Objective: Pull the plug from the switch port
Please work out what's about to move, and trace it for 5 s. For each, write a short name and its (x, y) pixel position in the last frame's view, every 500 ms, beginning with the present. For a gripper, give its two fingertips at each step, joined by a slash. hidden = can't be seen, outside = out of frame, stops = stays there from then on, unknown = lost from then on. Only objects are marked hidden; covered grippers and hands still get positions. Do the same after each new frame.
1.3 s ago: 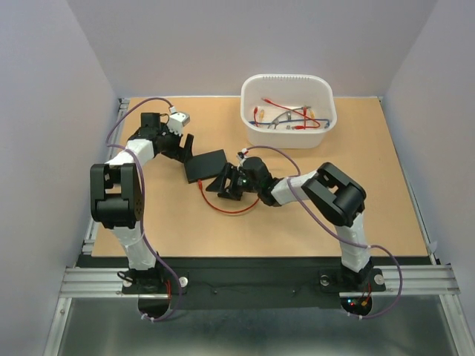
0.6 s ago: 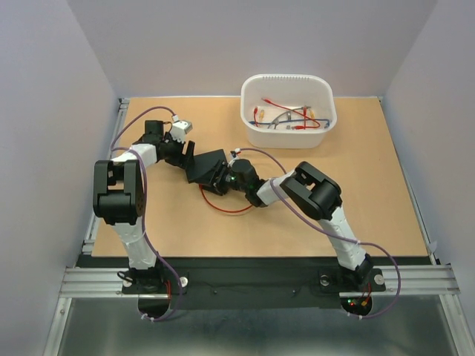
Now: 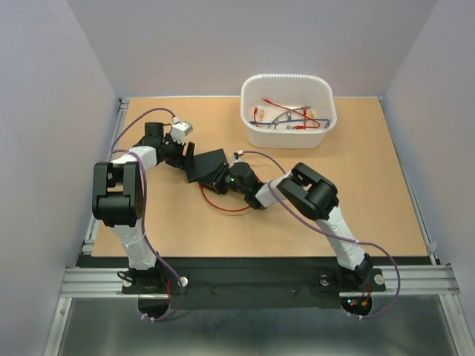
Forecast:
red network cable: (229, 203) (229, 201) (229, 202) (230, 203) (233, 206) (249, 202) (256, 173) (264, 154) (286, 100) (285, 107) (284, 114)
robot's left gripper: (181, 159)/(195, 165) (182, 161)/(197, 169) (178, 162)/(189, 180) (183, 171)/(193, 187) (182, 170)/(194, 184) (185, 172)/(197, 186) (187, 167)/(198, 181) stops
robot's right gripper: (199, 179)/(201, 181) (200, 180)/(200, 180) (200, 182)/(200, 182) (201, 187)/(201, 187) (206, 197)/(206, 197) (218, 188)/(218, 188) (213, 143)/(213, 143) (218, 112)/(218, 112) (252, 39)/(252, 39) (255, 71)/(255, 71) (253, 95)/(268, 88)

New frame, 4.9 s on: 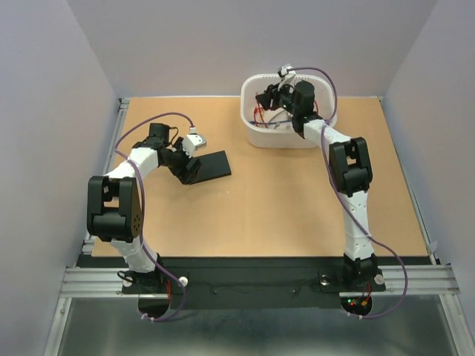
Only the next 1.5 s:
robot's left gripper: (186, 164)/(197, 180) (186, 164)/(198, 179) (169, 146)/(186, 159) (121, 159)/(144, 163)
robot's right gripper: (255, 96)/(263, 92) (260, 72)/(278, 66) (314, 115)/(334, 123) (329, 159)/(347, 174)

